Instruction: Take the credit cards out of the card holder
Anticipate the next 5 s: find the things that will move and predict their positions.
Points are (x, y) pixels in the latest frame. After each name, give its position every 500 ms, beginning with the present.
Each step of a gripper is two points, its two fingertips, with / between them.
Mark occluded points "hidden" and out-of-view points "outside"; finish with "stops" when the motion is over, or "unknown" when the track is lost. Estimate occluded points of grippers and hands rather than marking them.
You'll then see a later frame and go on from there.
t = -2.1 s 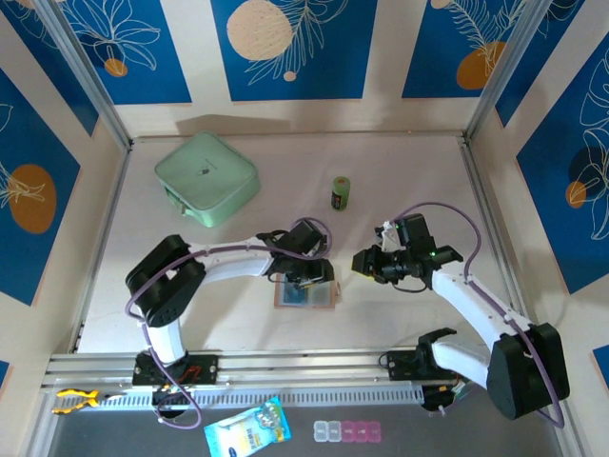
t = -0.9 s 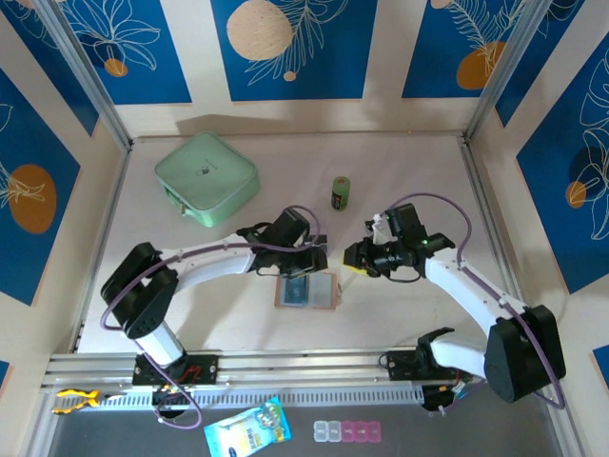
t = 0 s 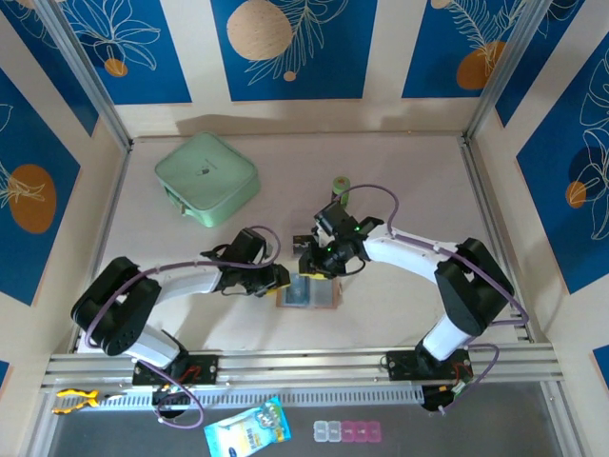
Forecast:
robot's right gripper: (307, 265)/(316, 267) (305, 269)/(312, 271) (303, 271)/(309, 273) (307, 277)/(313, 279) (306, 277)/(312, 278) (305, 276)/(311, 278) (305, 278)/(310, 279) (310, 279)/(316, 280) (312, 273)/(318, 275) (310, 274)/(315, 276) (308, 278)/(313, 280)

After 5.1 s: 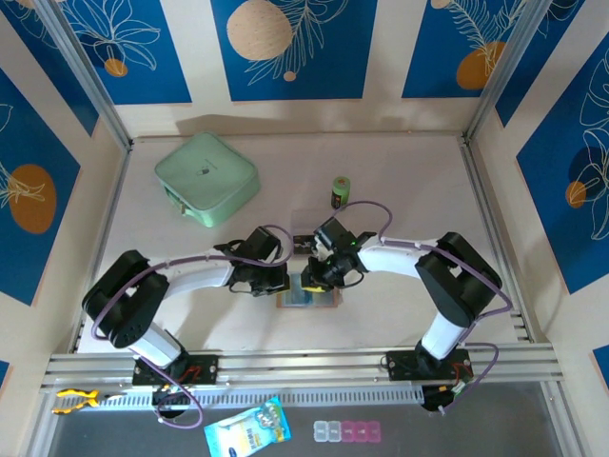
bright blue credit card: (302, 289) (304, 289) (304, 289) (304, 289) (304, 289) (305, 288) (312, 285) (316, 285) (316, 286) (320, 270) (324, 251)
robot's right gripper: (308, 279)/(313, 280) (311, 280)/(317, 281) (315, 276)/(321, 278) (316, 277)/(322, 279) (313, 280)/(318, 282) (314, 280)/(316, 281) (324, 275)/(325, 276) (324, 275)/(326, 276) (322, 276)/(324, 277) (330, 268)/(332, 268) (334, 243)/(335, 242)

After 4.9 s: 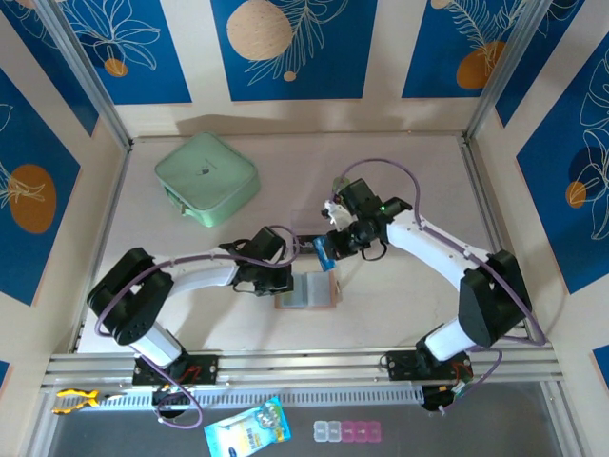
bright blue credit card: (324, 253) (320, 237) (314, 221) (313, 230) (310, 234) (310, 234) (311, 230) (311, 221) (311, 225) stops
robot's left gripper: (290, 285)/(290, 285) (284, 273)/(287, 272) (257, 273)/(261, 272) (250, 276)/(253, 275) (247, 277)/(251, 276) (248, 277)/(251, 275) (247, 279)/(251, 277) stops
robot's right gripper: (334, 247)/(335, 246) (331, 216)/(331, 215) (327, 213)/(327, 213) (324, 224)/(325, 224) (321, 229)/(321, 228) (323, 227)/(323, 227) (323, 226)/(323, 226) (323, 216)/(323, 216) (321, 224)/(321, 224) (322, 229)/(322, 229) (324, 223)/(324, 223)

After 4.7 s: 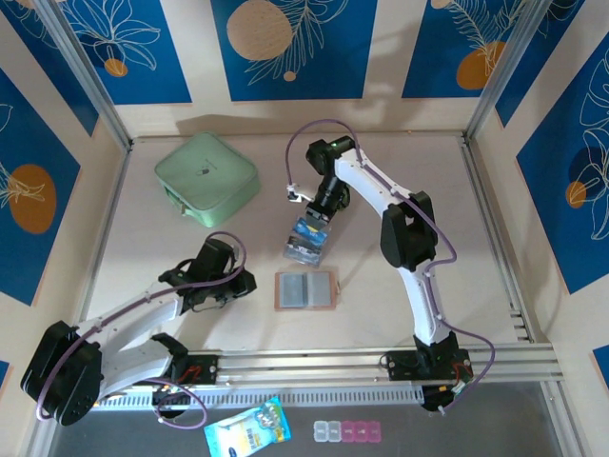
robot's left gripper: (249, 281)/(252, 280) (249, 281)/(252, 279) (250, 281)/(253, 280) (250, 281)/(253, 279) (250, 282)/(253, 281) (250, 282)/(253, 281) (250, 282)/(253, 281) (251, 282)/(254, 281) (255, 282)/(258, 281) (267, 281)/(270, 280) (279, 282)/(282, 281)
robot's right gripper: (322, 227)/(322, 226) (324, 223)/(324, 222) (324, 223)/(324, 222) (325, 222)/(325, 222) (326, 221)/(326, 221) (325, 230)/(325, 229) (324, 230)/(327, 227) (327, 221)/(329, 220) (306, 267)/(306, 266) (328, 252)/(329, 252) (331, 244)/(332, 244)

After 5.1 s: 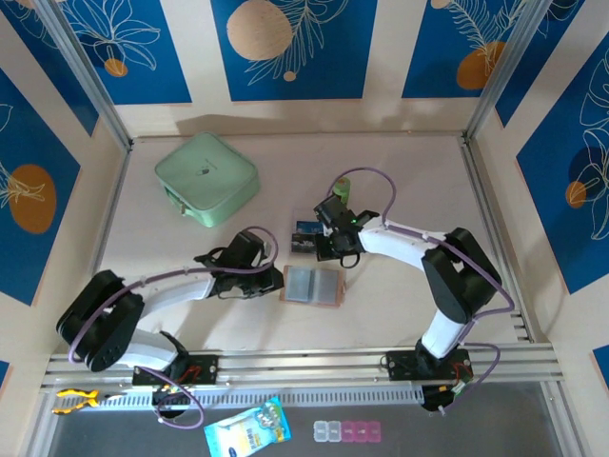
brown card holder: (311, 287) (311, 287) (310, 286) (310, 286) (305, 292) (301, 298) stops
robot's left gripper: (280, 282)/(283, 281) (283, 288)/(285, 288) (272, 299)/(273, 299) (277, 286)/(279, 286) (273, 285)/(275, 284) (271, 293)/(272, 292) (272, 297)/(273, 296) (271, 297)/(273, 297) (271, 297)/(273, 297) (271, 298)/(272, 297) (274, 289)/(279, 288)
robot's right gripper: (330, 244)/(331, 244) (325, 250)/(330, 250) (315, 261)/(324, 261) (309, 274)/(322, 275) (300, 277)/(313, 278) (295, 290)/(307, 289) (293, 281)/(304, 281) (289, 285)/(297, 286) (296, 289)/(305, 290) (303, 291)/(311, 292) (305, 291)/(312, 292)

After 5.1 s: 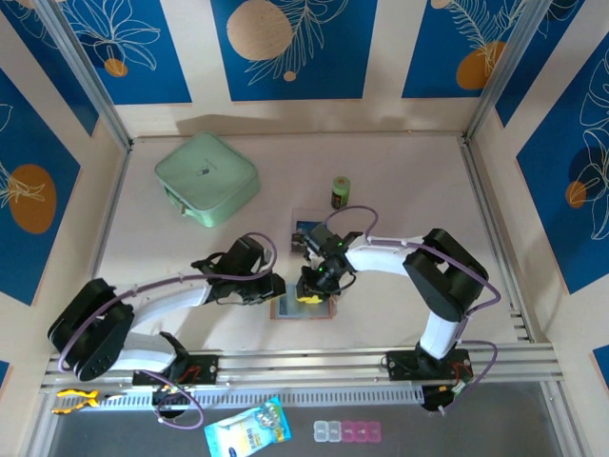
brown card holder: (302, 301) (302, 301) (302, 301) (302, 301) (302, 301) (301, 300) (298, 296) (298, 287) (301, 285) stops
grey-blue credit card: (290, 300) (290, 300) (290, 300) (290, 300) (290, 300) (290, 300) (285, 296) (287, 286) (290, 283) stops
robot's left gripper: (279, 290)/(284, 288) (287, 294)/(291, 292) (297, 286)/(302, 284) (314, 293)/(325, 290) (317, 291)/(329, 288) (304, 274)/(316, 271) (273, 272)/(284, 267) (264, 278)/(276, 273) (268, 282)/(278, 279) (273, 282)/(281, 279) (280, 278)/(285, 276)
robot's right gripper: (305, 291)/(312, 292) (305, 291)/(311, 292) (317, 281)/(328, 283) (339, 287)/(352, 288) (349, 284)/(362, 286) (346, 290)/(353, 292) (341, 283)/(342, 284) (346, 276)/(346, 277) (343, 278)/(343, 279) (349, 276)/(350, 276) (354, 266)/(362, 268)

